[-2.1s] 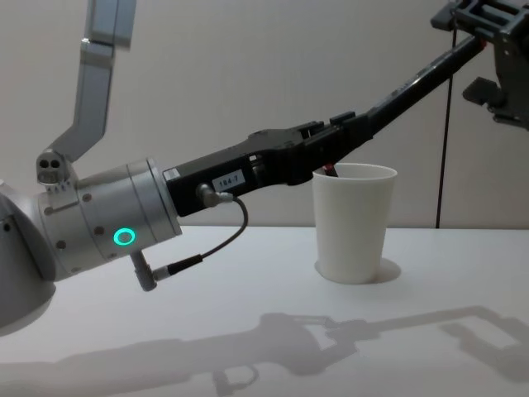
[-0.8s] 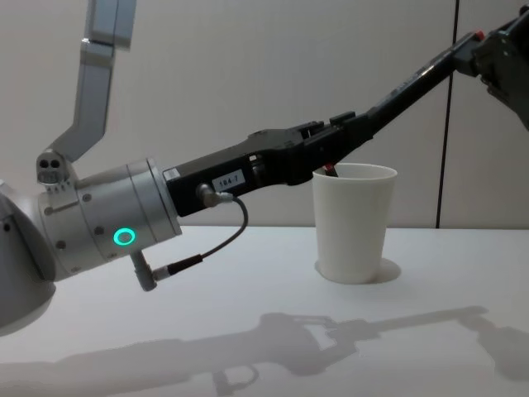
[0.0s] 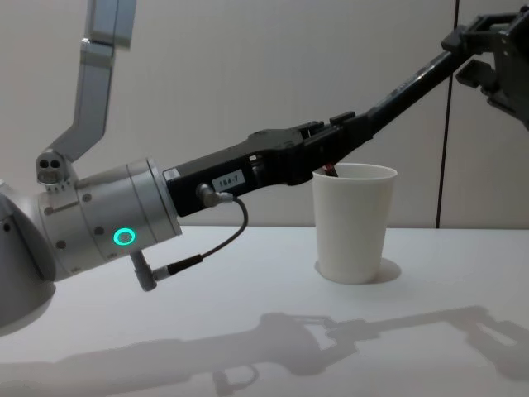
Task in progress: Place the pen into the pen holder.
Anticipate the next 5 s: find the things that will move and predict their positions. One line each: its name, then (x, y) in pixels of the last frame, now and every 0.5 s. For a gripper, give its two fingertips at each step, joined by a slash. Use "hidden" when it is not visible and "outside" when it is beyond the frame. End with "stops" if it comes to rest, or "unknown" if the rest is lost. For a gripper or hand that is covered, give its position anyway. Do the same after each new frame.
black marker with red ends: (404, 99) (405, 100) (405, 100) (405, 100) (405, 100) (402, 99) (401, 99) (401, 101) (401, 101) (406, 97) (415, 83)
left gripper: (367, 127)/(352, 121) (367, 127)/(352, 121) (367, 127)/(352, 121) (367, 127)/(352, 121) (367, 127)/(352, 121) (367, 127)/(352, 121) (369, 127)/(352, 121) (378, 128)/(347, 120) (387, 129)/(341, 120) stops
right gripper: (446, 44)/(460, 77) (436, 26)/(467, 93) (431, 19)/(466, 98) (422, 17)/(459, 94) (426, 31)/(449, 82) (432, 43)/(446, 72) (435, 48)/(446, 68) (435, 48)/(446, 68) (435, 48)/(446, 68) (441, 44)/(451, 64) (449, 29)/(459, 47)

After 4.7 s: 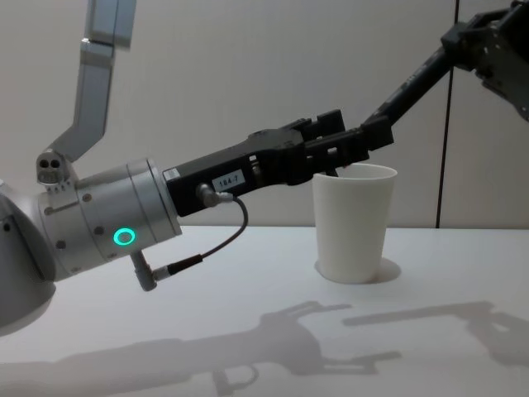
black marker with red ends: (410, 94) (418, 75) (427, 56) (407, 71) (392, 97) (381, 160) (371, 202) (364, 207) stops
left gripper: (388, 130)/(339, 121) (388, 129)/(339, 121) (388, 129)/(339, 121) (388, 130)/(339, 121) (388, 130)/(339, 121) (388, 130)/(339, 121) (388, 130)/(339, 121) (388, 130)/(339, 121) (387, 134)/(337, 124) (384, 143)/(331, 133) (369, 167)/(308, 156)
right gripper: (445, 41)/(455, 61) (452, 22)/(462, 38) (460, 2)/(468, 14) (436, 8)/(445, 10) (404, 50)/(412, 50) (379, 72)/(400, 75) (359, 86)/(393, 93) (361, 70)/(402, 82) (385, 51)/(425, 65) (404, 60)/(446, 78) (425, 122)/(477, 140)

